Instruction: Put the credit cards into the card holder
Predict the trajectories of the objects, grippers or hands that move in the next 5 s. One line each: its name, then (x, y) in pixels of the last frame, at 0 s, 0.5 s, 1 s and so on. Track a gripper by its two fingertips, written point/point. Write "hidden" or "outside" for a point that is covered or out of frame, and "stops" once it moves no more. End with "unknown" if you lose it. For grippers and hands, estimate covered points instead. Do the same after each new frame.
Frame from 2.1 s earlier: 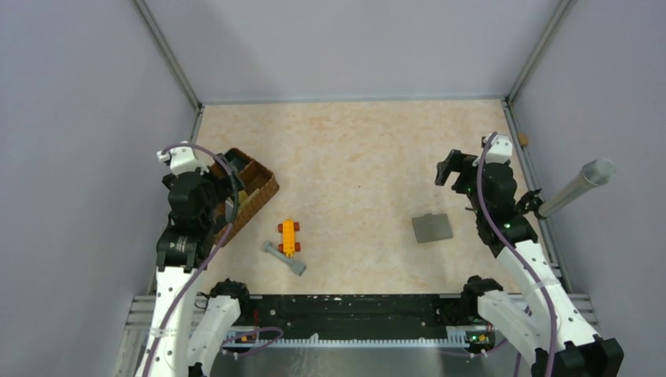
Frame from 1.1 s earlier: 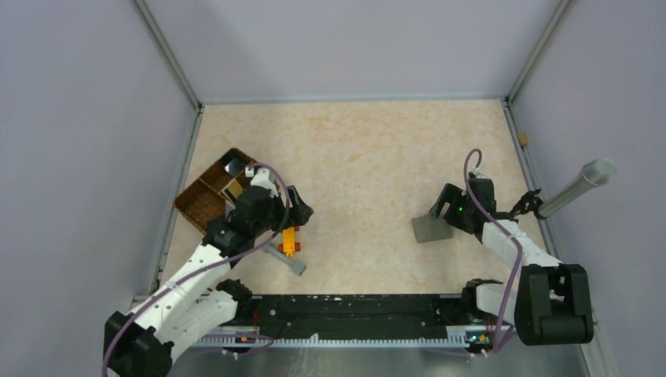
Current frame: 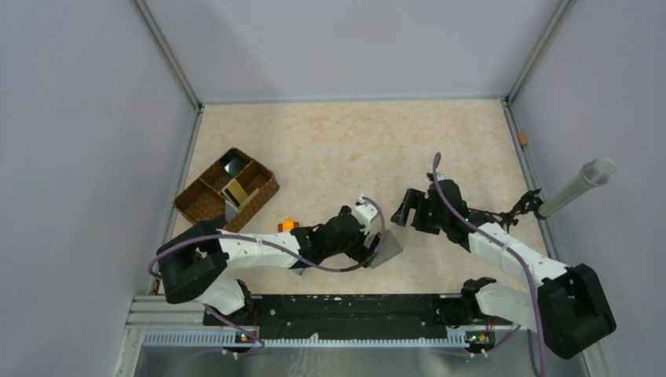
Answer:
grey card holder: (382, 249) (383, 254) (379, 248) (366, 216) (358, 208) (353, 208) (352, 206) (355, 203) hidden (357, 208) (356, 219)
robot's left gripper: (357, 233)/(379, 252) (371, 242)/(389, 267) (370, 244)/(378, 252) (362, 221)/(370, 226) (356, 216)/(363, 220) (346, 216)/(353, 220) (328, 209)/(355, 223) (346, 214)/(361, 224) (351, 213)/(351, 213) (347, 213)/(347, 213) (346, 233)/(346, 233)
robot's right gripper: (393, 218)/(413, 223) (406, 214)/(429, 221) (405, 211)/(427, 217) (388, 214)/(402, 210) (367, 201)/(376, 200) (355, 198)/(363, 203) (359, 203)/(359, 203) (365, 197)/(365, 197) (387, 177)/(402, 186) (379, 212)/(384, 202) (370, 223)/(370, 214)

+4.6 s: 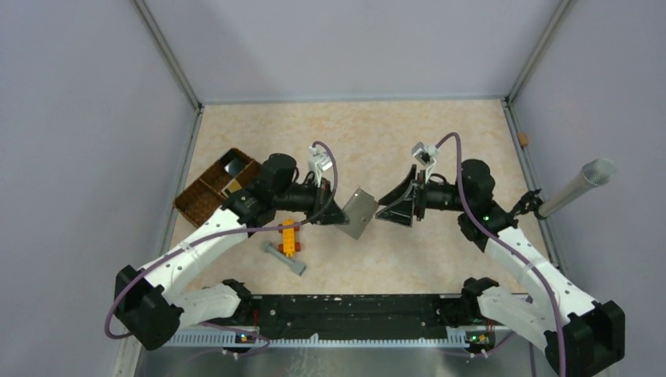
grey card holder: (358, 213) (355, 221) (352, 227) (350, 230) (349, 228) (348, 227) (348, 227) (348, 228) (336, 221) stops
robot's left gripper: (348, 220)/(348, 220) (345, 233)/(345, 233) (340, 230)/(340, 230) (339, 234)/(339, 234) (337, 230)/(337, 230) (338, 231)/(338, 231) (338, 233)/(338, 233) (335, 229)/(335, 229) (328, 231)/(328, 231) stops
robot's right gripper: (376, 214)/(378, 203) (369, 224)/(369, 216) (372, 211)/(375, 195) (366, 228)/(365, 217) (371, 232)/(369, 216) (362, 239)/(359, 227) (356, 243)/(355, 240) (353, 247)/(353, 247) (350, 225)/(359, 212) (346, 226)/(358, 228) (342, 231)/(347, 232)

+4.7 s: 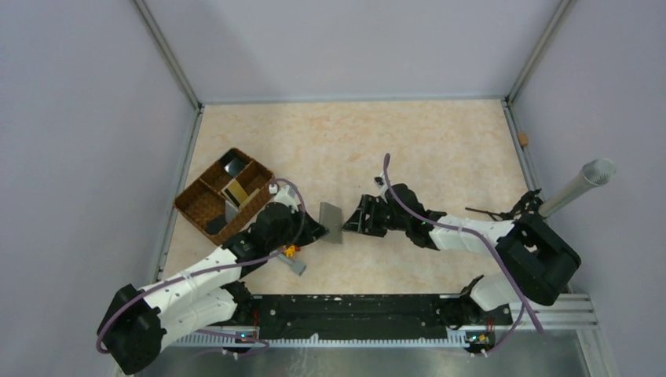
grey card holder: (331, 223) (334, 227) (336, 230) (340, 234) (339, 235) (338, 235) (335, 235) stops
robot's left gripper: (328, 230)/(328, 230) (328, 231)/(328, 231) (315, 240)/(338, 235) (326, 234)/(347, 229) (326, 235)/(343, 231) (326, 238)/(344, 234) (325, 236)/(342, 233) (320, 235)/(337, 233) (310, 234)/(328, 233) (316, 231)/(320, 231) (322, 232)/(322, 232)
robot's right gripper: (342, 228)/(353, 230) (342, 230)/(344, 230) (348, 228)/(348, 228) (349, 228)/(349, 228) (350, 230)/(350, 230) (350, 231)/(350, 231) (351, 231)/(351, 231) (352, 232)/(352, 232) (352, 232)/(352, 232) (354, 231)/(354, 231) (365, 232)/(369, 233)

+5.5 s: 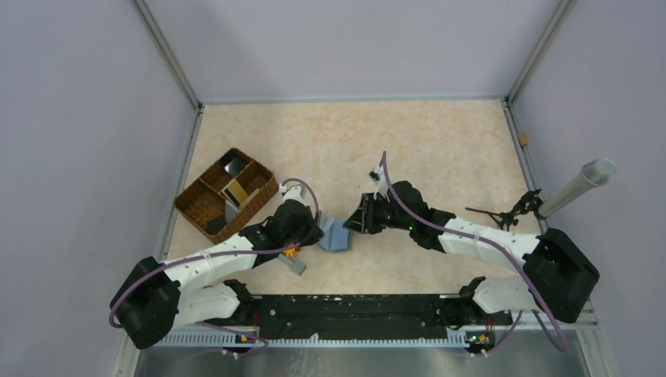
robot's left gripper: (323, 233)/(323, 233) (322, 234)/(324, 234) (309, 236)/(332, 234) (303, 234)/(324, 231) (297, 231)/(320, 228) (289, 225)/(313, 219) (301, 232)/(310, 230) (310, 230)/(311, 229) (308, 230)/(312, 229) (303, 225)/(317, 223) (301, 226)/(314, 225)
robot's right gripper: (344, 225)/(347, 224) (339, 235)/(342, 235) (341, 240)/(344, 240) (331, 230)/(334, 229) (324, 228)/(327, 228) (319, 226)/(324, 225) (319, 225)/(325, 225) (331, 232)/(337, 231) (336, 233)/(342, 233) (340, 228)/(353, 226) (333, 225)/(344, 223)

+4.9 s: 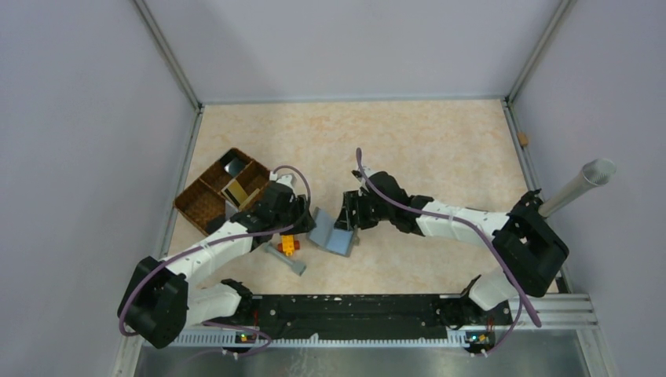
robot's left gripper: (301, 226)/(315, 224) (298, 226)/(312, 224) (302, 226)/(319, 224) (305, 226)/(323, 224) (312, 226)/(315, 226) (311, 232)/(313, 231) (311, 231)/(314, 231) (308, 233)/(314, 231) (300, 220)/(320, 216) (268, 197)/(289, 190) (229, 211)/(246, 196)
robot's right gripper: (335, 226)/(347, 223) (338, 226)/(353, 224) (346, 233)/(361, 231) (345, 233)/(361, 231) (338, 227)/(355, 224) (341, 232)/(359, 230) (340, 235)/(349, 235) (344, 232)/(344, 232) (349, 230)/(349, 230) stops

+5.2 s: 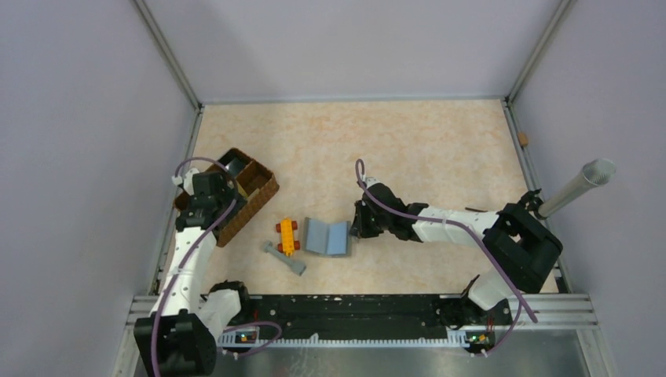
robot's left gripper: (225, 216)/(241, 201) (228, 212)/(240, 199) (231, 208)/(242, 197) (233, 207)/(241, 198) (233, 205)/(239, 200) (228, 211)/(239, 200) (234, 215)/(245, 203) (235, 210)/(244, 200) stops

